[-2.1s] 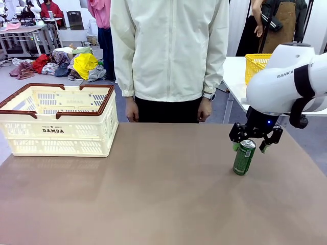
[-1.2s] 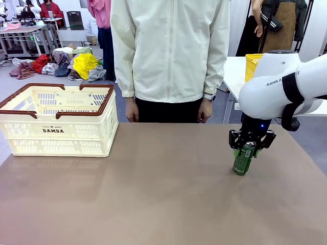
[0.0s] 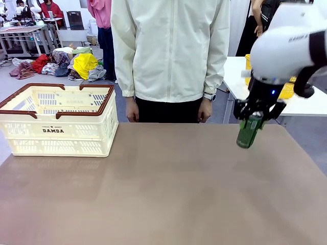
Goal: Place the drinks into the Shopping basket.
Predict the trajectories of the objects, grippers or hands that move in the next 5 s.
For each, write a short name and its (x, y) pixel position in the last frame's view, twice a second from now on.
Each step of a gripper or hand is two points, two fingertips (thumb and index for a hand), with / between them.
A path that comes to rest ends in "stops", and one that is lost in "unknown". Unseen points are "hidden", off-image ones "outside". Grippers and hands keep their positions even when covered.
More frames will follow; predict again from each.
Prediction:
green drink can: (250, 130) (252, 130) (235, 126) (171, 138) (132, 147) (126, 150) stops
robot's right gripper: (259, 130)/(242, 129) (261, 129)/(244, 128) (238, 125)/(222, 125) (171, 139)/(157, 143) (135, 142)/(122, 147) (133, 147)/(121, 153) (134, 145)/(120, 152) (136, 137)/(117, 147) (154, 98)/(131, 99) (241, 67)/(224, 41) outside

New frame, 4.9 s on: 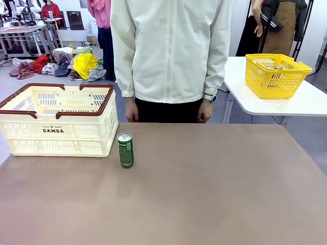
robot's left gripper: outside outside outside (20, 98)/(13, 109) (134, 103)/(110, 108) (133, 114)/(107, 111) (139, 119)/(114, 116) (134, 125)/(109, 122) (137, 140)/(113, 138) (138, 144)/(115, 141) (139, 144)/(116, 142)

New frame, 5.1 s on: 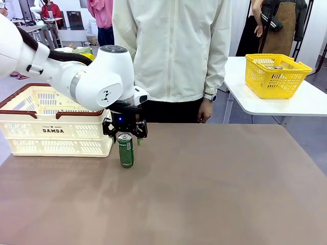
green drink can: (126, 151) (126, 151) (124, 152) (126, 132) (112, 125) (104, 102) (95, 78) (87, 81) (78, 101) (78, 119) (82, 128)
robot's left gripper: (139, 144)/(116, 142) (133, 147)/(119, 145) (132, 147)/(119, 145) (134, 127)/(120, 126) (122, 119)/(106, 118) (123, 118)/(108, 117) (102, 73)/(86, 73) (91, 67)/(76, 68) (85, 94)/(71, 95) (84, 115)/(69, 116) (84, 122)/(70, 124)

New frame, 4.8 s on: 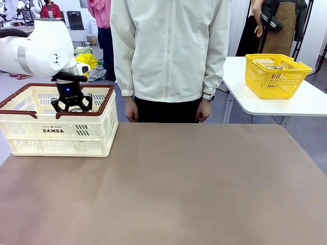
blue drink can: (269, 78) (269, 78) (269, 78) (269, 78) (269, 78) (269, 78) (269, 78) (269, 78) (269, 76) (266, 69) (244, 87)
hand on the left: (136, 120)/(132, 122) (136, 120)/(132, 122) (137, 120)/(133, 122) (137, 120)/(133, 122) (137, 120)/(133, 122) (144, 121)/(140, 123) (162, 121)/(157, 124) (180, 121)/(176, 125) (177, 121)/(173, 124) (172, 121)/(168, 124) (158, 118)/(154, 120)
hand on the right: (196, 120)/(200, 122) (197, 121)/(201, 122) (198, 121)/(201, 122) (198, 121)/(201, 122) (197, 121)/(201, 122) (199, 116)/(202, 118) (205, 104)/(208, 105) (227, 77)/(234, 78) (266, 61)/(274, 64) (262, 60)/(270, 66) (239, 80)/(250, 87)
robot's left gripper: (85, 120)/(71, 122) (86, 122)/(72, 124) (90, 118)/(73, 121) (87, 78)/(62, 82) (77, 53)/(55, 68) (5, 77)/(6, 107) outside outside stops

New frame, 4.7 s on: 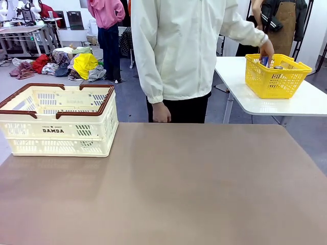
blue drink can: (265, 66) (231, 102) (196, 137) (153, 168) (155, 177) stops
hand on the left: (170, 121)/(166, 124) (149, 116)/(146, 118) (128, 110)/(126, 112) (129, 101)/(128, 103) (128, 102)/(126, 104) (126, 103)/(125, 105) (126, 106)/(124, 108) (133, 113)/(131, 115) (145, 112)/(142, 114) (148, 113)/(145, 116) (151, 119)/(148, 122)
hand on the right: (261, 60)/(269, 66) (224, 93)/(237, 101) (188, 127)/(205, 136) (155, 155)/(163, 171) (159, 165)/(163, 184) (158, 165)/(167, 183) (169, 157)/(177, 174) (202, 116)/(205, 118) (211, 120)/(214, 122) (225, 105)/(228, 106) (283, 56)/(288, 54)
robot's left gripper: outside outside outside outside outside outside outside outside (59, 108)/(51, 132) (123, 155)/(101, 166) (113, 146)/(93, 160)

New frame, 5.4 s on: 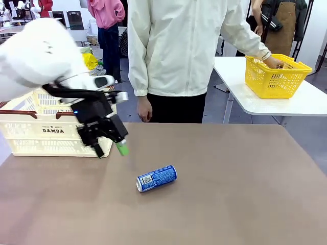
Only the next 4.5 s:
blue drink can: (276, 78) (281, 57) (263, 82) (240, 119) (217, 155) (217, 164) stops
hand on the left: (150, 119)/(146, 122) outside outside outside (131, 112)/(129, 115) (130, 111)/(128, 113) outside outside (148, 104)/(145, 107) outside
hand on the right: (273, 69)/(282, 68) (273, 51)/(290, 47) (256, 74)/(272, 74) (234, 108)/(247, 113) (213, 141)/(222, 152) (210, 147)/(228, 157) (210, 139)/(223, 145) (209, 126)/(215, 129) (207, 119)/(209, 122) (209, 117)/(212, 119)
robot's left gripper: (127, 155)/(107, 156) (147, 158)/(138, 140) (148, 160)/(139, 143) (132, 139)/(125, 122) outside outside (69, 119)/(55, 105) (141, 148)/(127, 130) (166, 173)/(155, 154) (165, 174)/(155, 156)

